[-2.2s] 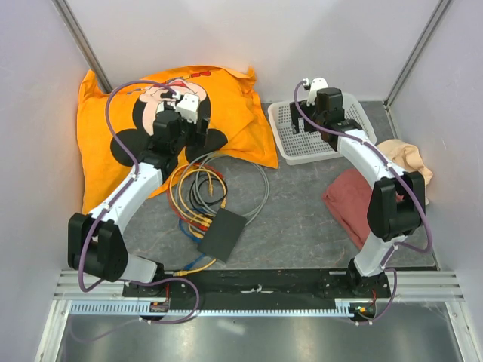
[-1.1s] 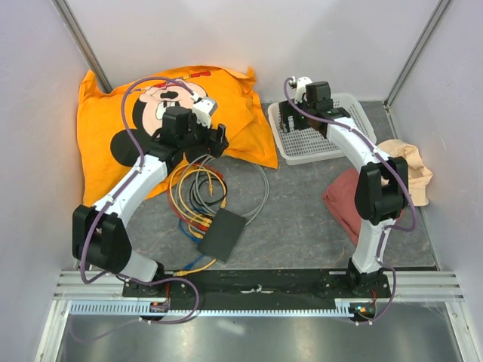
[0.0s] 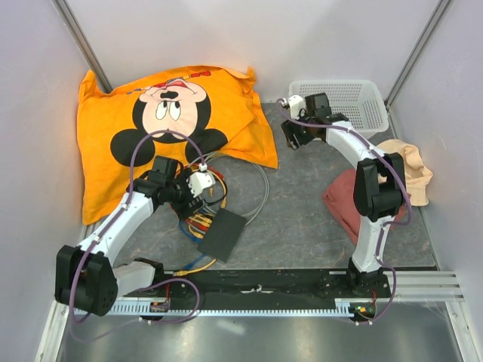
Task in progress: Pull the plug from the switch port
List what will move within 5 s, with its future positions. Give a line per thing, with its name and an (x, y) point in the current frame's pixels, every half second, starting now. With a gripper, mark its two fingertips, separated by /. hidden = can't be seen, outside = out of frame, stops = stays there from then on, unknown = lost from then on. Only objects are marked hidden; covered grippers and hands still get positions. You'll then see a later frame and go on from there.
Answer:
black network switch: (223, 235) (223, 235) (230, 237) (248, 229) (253, 207) (254, 201) stops
yellow ethernet cable: (198, 192) (199, 193) (200, 195) (208, 196) stops
bundle of multicoloured ethernet cables: (209, 204) (209, 205) (212, 206) (220, 209) (222, 207) stops
robot's left gripper: (187, 192)/(196, 212) (193, 218)/(193, 229) (204, 232)/(202, 240) (223, 234)/(222, 242) (240, 220)/(239, 226) (241, 186)/(242, 196) (221, 178)/(232, 188) (216, 187)/(228, 191) (220, 187)/(229, 189) (222, 191)/(229, 193) (226, 195)/(231, 196)
robot's right gripper: (288, 145)/(300, 137) (279, 197)/(287, 188) (286, 207)/(292, 197) (271, 221)/(277, 217) (261, 195)/(268, 193) (265, 183)/(273, 181) (272, 167)/(283, 157) (262, 190)/(271, 182) (263, 200)/(264, 199) (266, 203)/(267, 201) (266, 207)/(267, 206)

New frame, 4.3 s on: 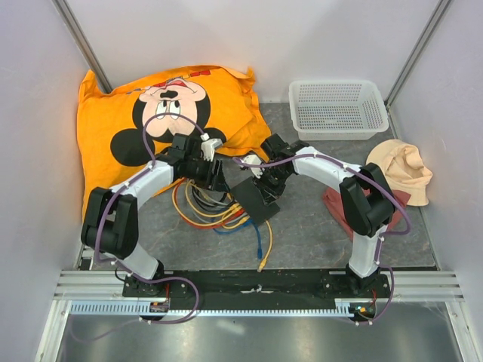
robot's left gripper: (221, 188)/(229, 190) (225, 196)/(230, 197) (227, 197)/(232, 198) (228, 201)/(233, 202) (231, 202)/(235, 202) (233, 200)/(235, 199) (234, 201)/(236, 200) (234, 201)/(236, 200) (235, 202)/(236, 201) (235, 202)/(235, 202) (226, 209)/(226, 209)
robot's right gripper: (266, 203)/(267, 202) (267, 206)/(267, 205) (264, 209)/(265, 208) (256, 206)/(256, 206) stops

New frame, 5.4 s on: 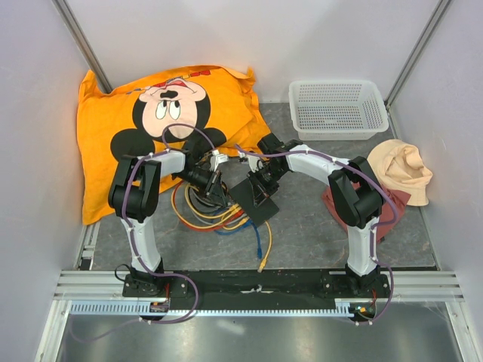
black network switch: (254, 201) (254, 202) (256, 203) (256, 204) (256, 204) (258, 204) (267, 207) (269, 210) (279, 213) stops
black cable: (209, 197) (209, 192) (210, 184) (211, 182) (211, 179) (214, 165) (224, 144) (234, 156) (256, 168) (256, 183) (246, 192)
yellow ethernet cable: (209, 200) (208, 198) (209, 196) (209, 196) (209, 196) (211, 193) (219, 188) (219, 193) (231, 196) stops
bundle of multicoloured ethernet cables: (223, 205) (223, 205) (224, 204) (224, 204) (224, 204) (226, 202) (232, 198) (233, 201) (241, 202) stops
robot's left gripper: (226, 205)/(227, 205) (230, 182)/(230, 182) (239, 138)/(239, 138) (240, 137)/(240, 137) (238, 128)/(242, 123) (209, 87)/(217, 90) (210, 130)/(210, 130) (213, 160)/(213, 160) (214, 173)/(214, 173) (215, 172)/(215, 172) (231, 177)/(232, 178)
robot's right gripper: (257, 207)/(257, 207) (253, 204)/(258, 199) (232, 159)/(242, 160) (230, 149)/(233, 152) (230, 148)/(230, 148) (225, 117)/(225, 117) (238, 64)/(238, 64) (265, 86)/(265, 86) (323, 118)/(323, 118) (322, 168)/(322, 168) (301, 167)/(319, 164)

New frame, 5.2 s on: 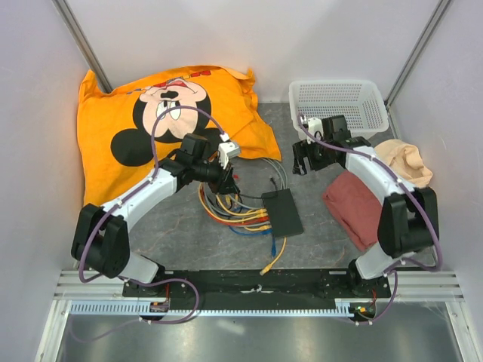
black cable: (240, 194) (240, 193) (235, 190) (229, 189) (232, 193) stops
robot's left gripper: (238, 189)/(239, 191) (248, 207)/(248, 207) (239, 195)/(239, 195) (247, 182)/(250, 186) (254, 201)/(256, 202) (260, 202)/(262, 203) (262, 206)/(264, 206) (263, 208)/(264, 208) stops
robot's right gripper: (294, 171)/(311, 164) (285, 185)/(293, 178) (279, 205)/(282, 202) (278, 208)/(281, 204) (278, 207)/(280, 206) stops

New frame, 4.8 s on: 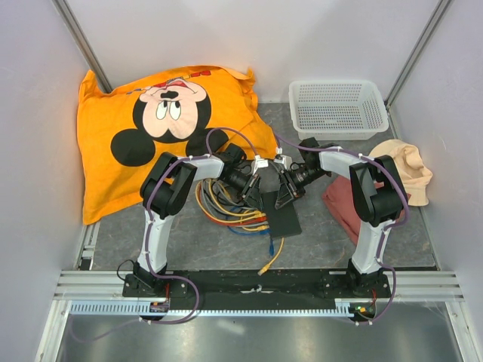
yellow ethernet cable: (229, 196) (229, 196) (229, 196) (229, 196) (227, 197) (220, 194) (195, 175) (172, 178) (154, 206) (146, 230) (142, 234)
robot's left gripper: (263, 211)/(264, 211) (263, 211)/(263, 212) (262, 211)/(263, 212) (262, 211)/(262, 211) (258, 211)/(259, 211) (254, 209)/(254, 209) (232, 178)/(233, 178) (197, 174)/(198, 174) (191, 210)/(191, 210) (187, 188)/(194, 197) (240, 193)/(242, 201)

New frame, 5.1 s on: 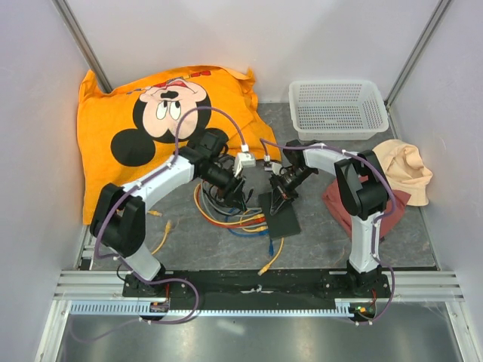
robot's left gripper: (244, 202)/(246, 209) (254, 204)/(259, 208) (257, 204)/(262, 207) (260, 210)/(263, 212) (263, 216)/(265, 219) (263, 216)/(265, 218) (261, 213)/(263, 213) stops
robot's right gripper: (272, 214)/(272, 214) (279, 221)/(279, 221) stops

